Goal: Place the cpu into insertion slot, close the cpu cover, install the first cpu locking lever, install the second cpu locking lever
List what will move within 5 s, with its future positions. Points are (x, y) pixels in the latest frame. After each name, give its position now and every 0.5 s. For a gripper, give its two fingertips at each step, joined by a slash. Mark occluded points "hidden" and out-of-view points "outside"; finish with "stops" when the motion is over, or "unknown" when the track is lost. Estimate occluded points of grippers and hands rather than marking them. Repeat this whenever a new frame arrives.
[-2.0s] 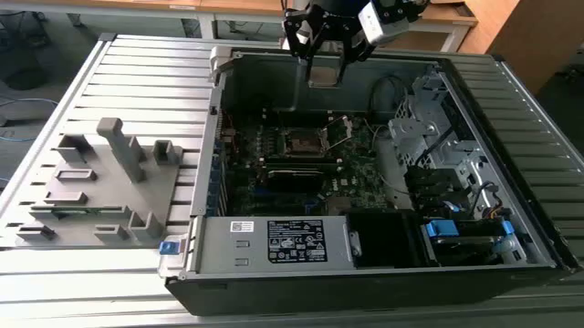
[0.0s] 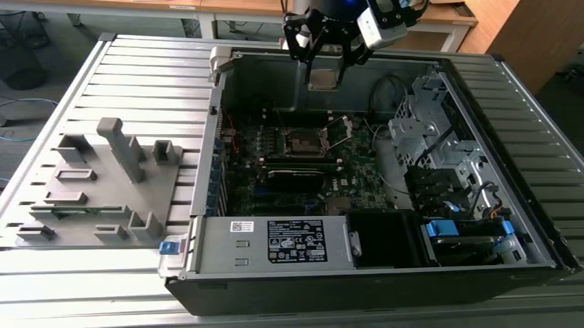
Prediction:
square silver CPU: (322, 80) (322, 81) (322, 81) (322, 82) (322, 83) (322, 84) (322, 85) (321, 88) (321, 92) stops
gripper: (336, 83)/(309, 82) (335, 83)/(309, 83) (335, 84)/(309, 83) (335, 85)/(309, 84) (335, 85)/(309, 85) (335, 86)/(309, 85) (335, 87)/(309, 86) (334, 89)/(308, 88) (334, 92)/(308, 91) (333, 96)/(308, 95) (333, 96)/(308, 96)

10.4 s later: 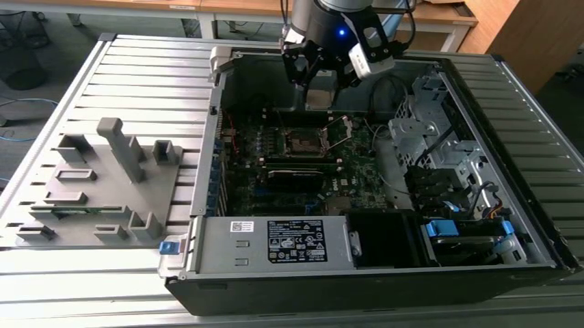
square silver CPU: (318, 100) (318, 101) (318, 101) (318, 101) (318, 104) (317, 106) (316, 109) (314, 112) (312, 114) (311, 117) (310, 119)
gripper: (332, 102)/(307, 101) (332, 102)/(307, 102) (332, 103)/(307, 102) (332, 103)/(307, 102) (332, 103)/(307, 103) (331, 105)/(307, 105) (330, 109)/(306, 109) (327, 112)/(303, 112) (325, 115)/(301, 114) (324, 118)/(300, 118) (323, 121)/(300, 121)

